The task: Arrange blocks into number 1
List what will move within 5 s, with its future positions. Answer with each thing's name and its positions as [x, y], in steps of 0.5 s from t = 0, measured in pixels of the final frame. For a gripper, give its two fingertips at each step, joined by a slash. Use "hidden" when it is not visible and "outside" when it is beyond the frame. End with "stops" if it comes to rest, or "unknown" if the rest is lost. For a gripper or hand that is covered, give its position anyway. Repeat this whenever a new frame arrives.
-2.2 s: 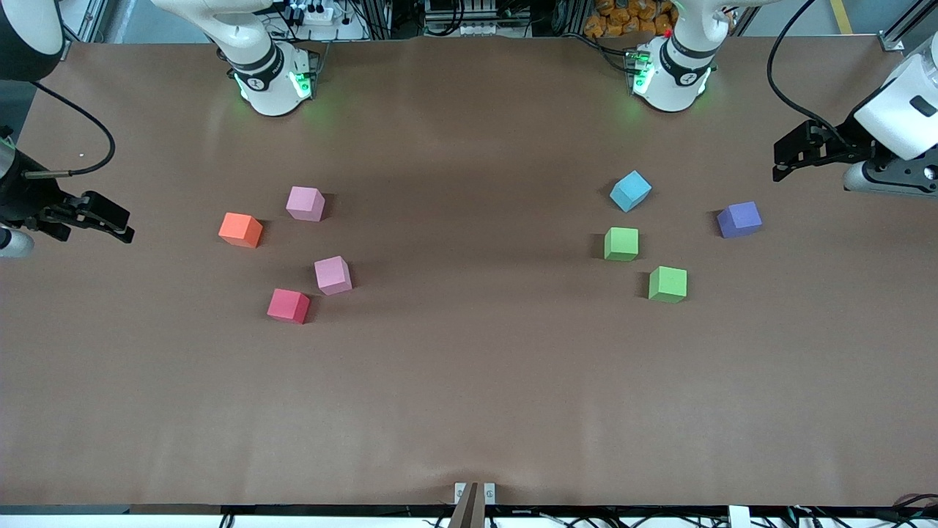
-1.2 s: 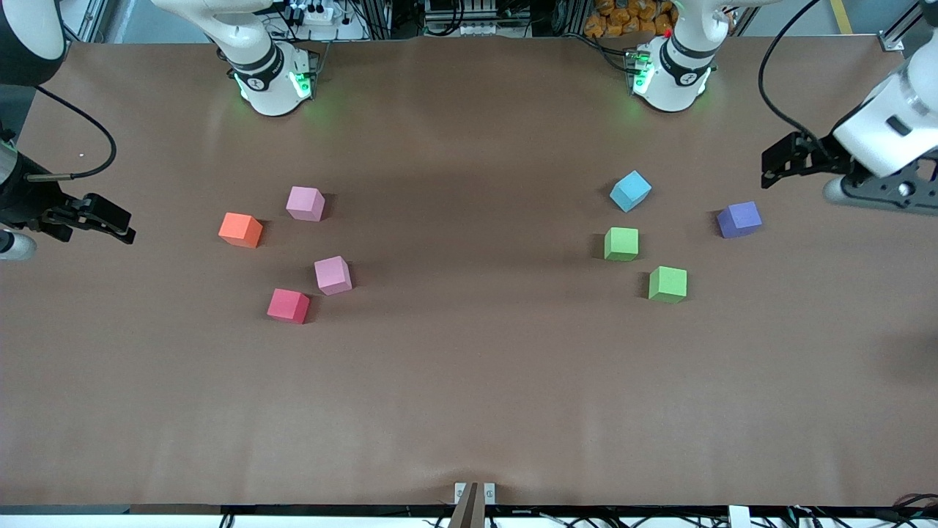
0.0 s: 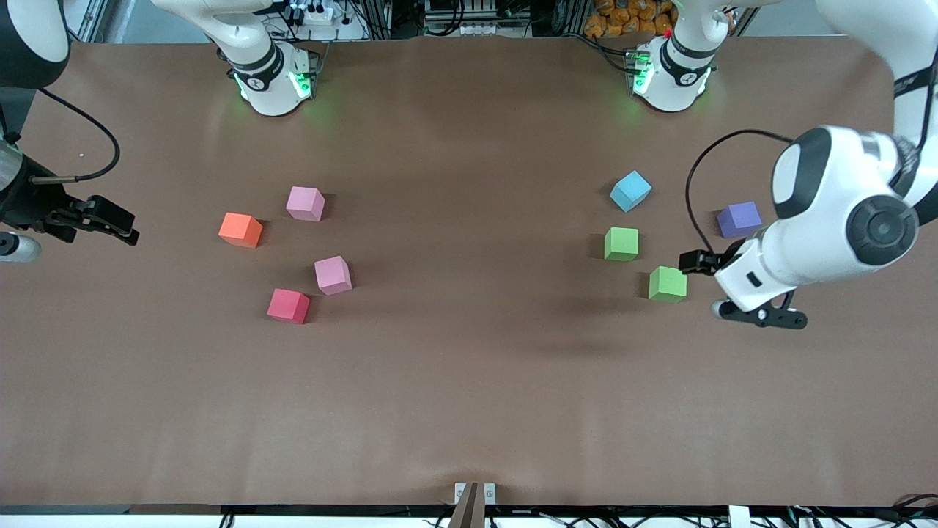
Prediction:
robot's left gripper: [686, 271]/[734, 277] [673, 282]/[719, 288] [647, 286]/[691, 289] [604, 269]/[646, 271] [604, 258]/[644, 258] [602, 251]/[641, 251] [603, 248]/[633, 248] [601, 252]/[625, 252] [566, 251]/[591, 250] [500, 230]/[524, 228] [455, 219]/[478, 218]
robot's right gripper: [77, 237]/[134, 240] [77, 237]/[134, 240] [99, 235]/[154, 237] [137, 246]/[186, 250] [171, 240]/[215, 248] [195, 230]/[235, 234] [186, 223]/[225, 228] [194, 221]/[230, 228] [201, 219]/[236, 227] [207, 224]/[241, 233] [211, 226]/[245, 235]

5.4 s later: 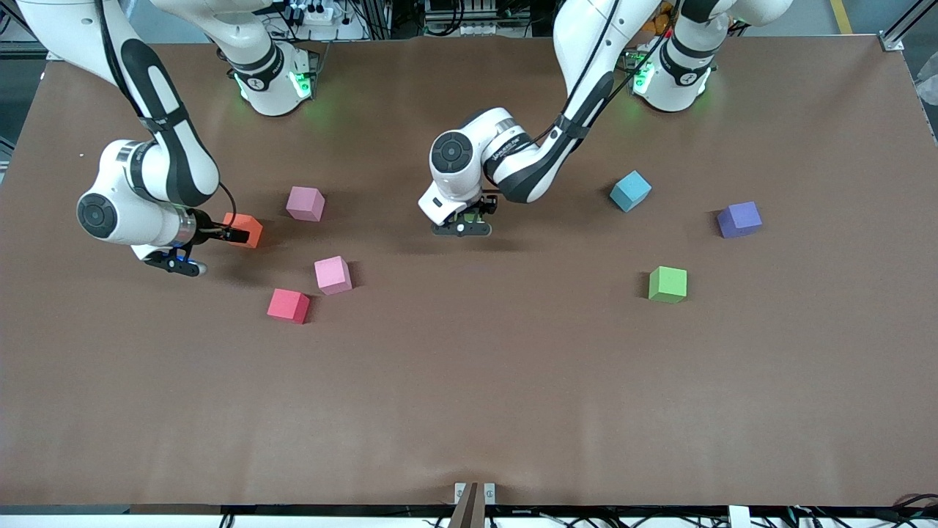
orange cube: [240, 230] [240, 230] [240, 230] [240, 233] [243, 243] [286, 269] [381, 286] [441, 278] [456, 263] [461, 251] [465, 242]
robot's left gripper: [455, 214]/[478, 214] [455, 216]/[479, 216] [443, 213]/[479, 215] [455, 224]/[495, 223] [523, 257]/[565, 249] [598, 279]/[641, 274] [638, 283]/[681, 282] [655, 284]/[697, 287] [651, 285]/[692, 290] [651, 286]/[690, 291] [653, 286]/[678, 289]
robot's right gripper: [211, 226]/[245, 235] [218, 229]/[250, 237] [224, 230]/[248, 236] [224, 233]/[247, 239] [220, 239]/[245, 246] [267, 269]/[296, 272] [368, 291]/[397, 295] [426, 277]/[453, 282] [439, 262]/[466, 265] [446, 249]/[471, 252] [451, 239]/[475, 242]

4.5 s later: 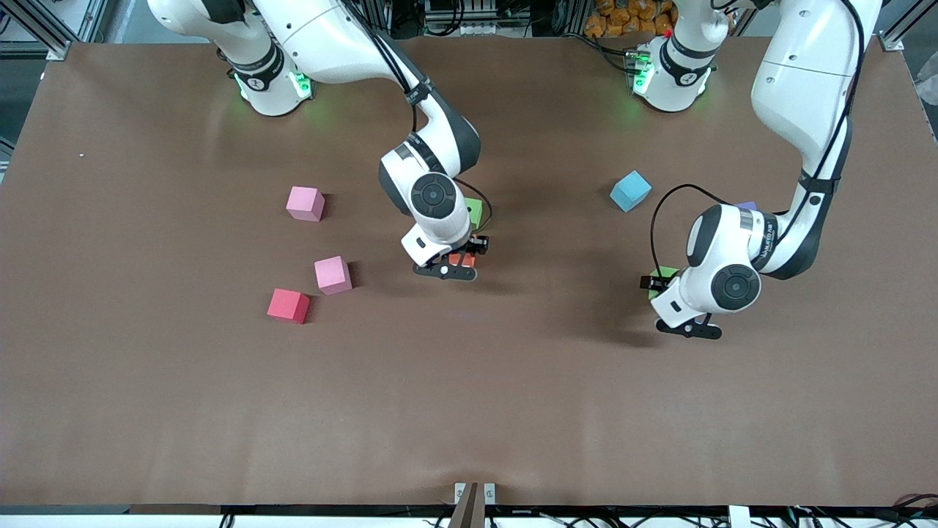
green cube: [668, 285] [666, 283] [656, 286] [618, 281] [585, 267] hidden hidden hidden [466, 265] stops
robot's left gripper: [651, 286]/[690, 291] [653, 286]/[678, 289] [645, 291]/[670, 294] [606, 288]/[631, 289] [572, 273]/[597, 272] [523, 263]/[549, 261] [483, 270]/[507, 266] [463, 281]/[487, 276] [455, 275]/[480, 271] [450, 266]/[474, 264] [450, 265]/[474, 263]
robot's right gripper: [446, 249]/[471, 252] [451, 238]/[475, 241] [450, 234]/[475, 237] [445, 233]/[481, 237] [394, 254]/[434, 262] [284, 297]/[326, 304] [243, 309]/[283, 314] [254, 315]/[291, 320] [257, 311]/[294, 317] [267, 310]/[299, 314] [272, 311]/[296, 314]

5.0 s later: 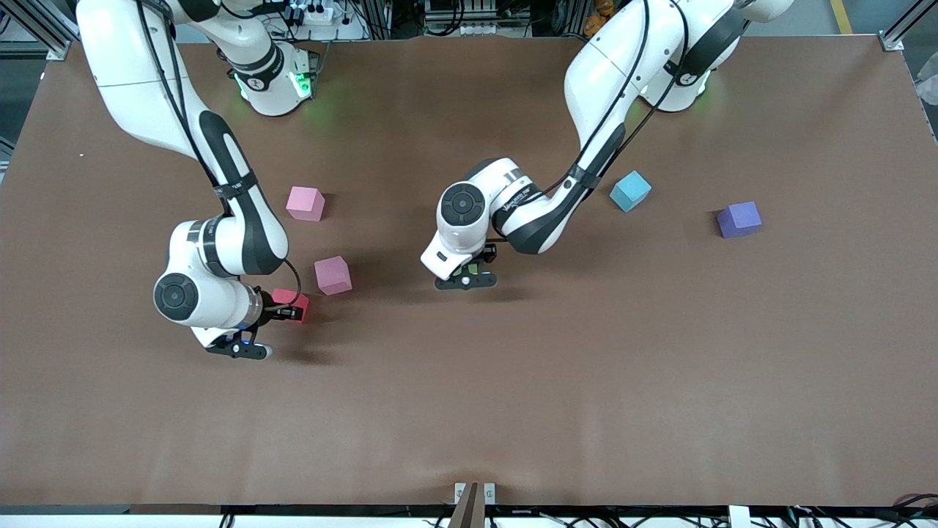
red cube: [289, 307] [280, 313] [300, 314] [321, 315] [343, 316] [406, 302] [433, 299] [445, 293] [457, 286] stops
robot's left gripper: [450, 265]/[474, 263] [450, 261]/[473, 260] [447, 260]/[474, 258] [438, 256]/[475, 255] [454, 265]/[495, 261] [542, 296]/[584, 282] [620, 296]/[661, 280] [693, 277]/[733, 260] [730, 256]/[769, 242] [730, 234]/[768, 224] [725, 223]/[763, 215]
robot's right gripper: [272, 311]/[296, 314] [259, 318]/[284, 322] [266, 320]/[292, 322] [307, 323]/[333, 325] [325, 321]/[350, 323] [392, 304]/[417, 305] [420, 303]/[446, 302] [439, 292]/[464, 291] [448, 288]/[473, 287] [448, 288]/[473, 287] [442, 287]/[480, 285]

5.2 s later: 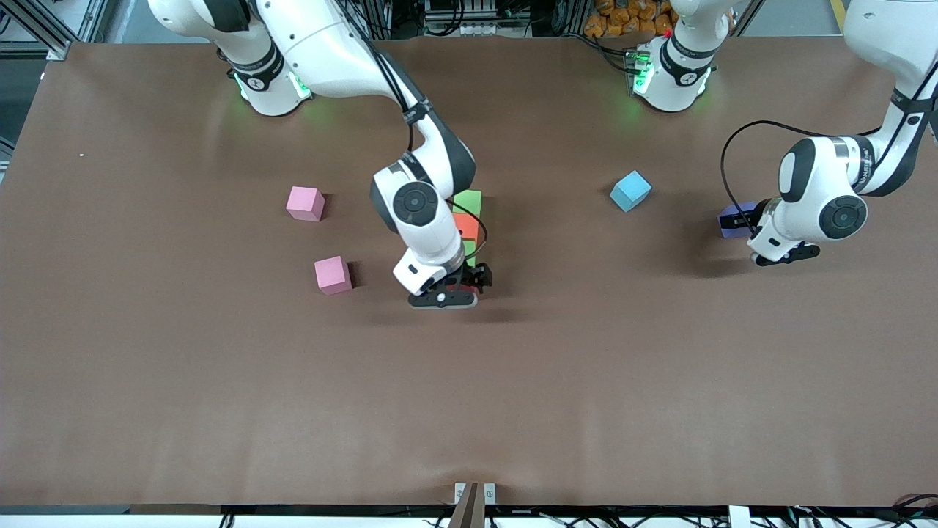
purple cube: [739, 220] [739, 220] [740, 221] [741, 230] [727, 249] [661, 242] [576, 196] [492, 152] [473, 160] [469, 171] [468, 178]
robot's left gripper: [727, 221]/[765, 213] [729, 228]/[766, 220] [725, 224]/[762, 215] [730, 226]/[756, 220] [718, 254]/[745, 250] [643, 250]/[670, 246] [547, 204]/[573, 201] [474, 148]/[499, 146] [457, 148]/[481, 146] [461, 163]/[484, 161] [459, 173]/[482, 172]
robot's right gripper: [440, 291]/[479, 289] [362, 316]/[403, 322] [224, 299]/[269, 302] [145, 273]/[196, 271] [86, 243]/[142, 239] [50, 214]/[109, 213] [48, 202]/[107, 201] stops

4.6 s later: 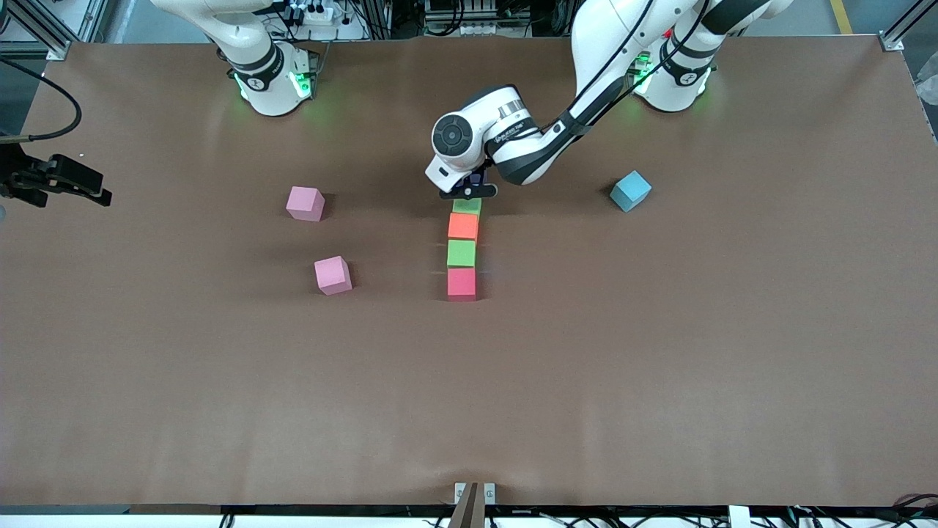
robot's left gripper: [461, 165]/[484, 163] [458, 176]/[481, 175] [457, 182]/[480, 181] [453, 187]/[481, 185] [448, 188]/[484, 185] [453, 182]/[492, 176] [539, 248]/[582, 232] [619, 281]/[666, 265] [708, 261]/[760, 251] [749, 230]/[804, 219] [779, 181]/[845, 177]

